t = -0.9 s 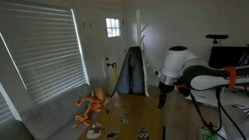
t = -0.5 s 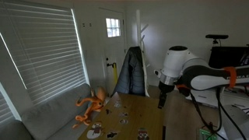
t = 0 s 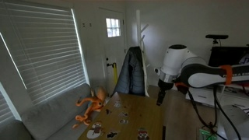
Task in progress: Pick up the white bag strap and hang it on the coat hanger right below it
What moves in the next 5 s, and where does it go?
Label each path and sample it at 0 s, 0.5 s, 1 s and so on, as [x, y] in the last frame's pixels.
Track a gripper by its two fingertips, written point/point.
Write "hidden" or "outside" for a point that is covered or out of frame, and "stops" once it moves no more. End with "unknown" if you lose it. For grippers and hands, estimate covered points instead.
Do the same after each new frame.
gripper: [161, 95]/[159, 104] [156, 72]/[151, 78] [150, 62]/[144, 67] [150, 62]/[144, 67] [149, 54]/[142, 59] [147, 50]/[140, 54] [143, 48]/[137, 51] [143, 46]/[138, 48] [141, 47]/[140, 47] [141, 45]/[141, 45] [140, 40]/[140, 40]

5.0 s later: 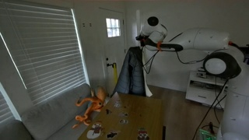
white tote bag: [146, 78] [146, 76] [147, 77] [150, 80] [152, 83] [150, 85] [147, 86] [146, 88] [145, 89] [145, 91] [144, 91]
gripper: [140, 40]/[140, 40] [141, 38]/[141, 38] [144, 38]/[144, 38] [150, 41]/[150, 41] [150, 43]/[150, 43] [149, 48]/[148, 48] [146, 52]/[145, 52] [144, 56]/[144, 56] [143, 60]/[143, 60] [147, 60]/[144, 61] [151, 56]/[144, 58]

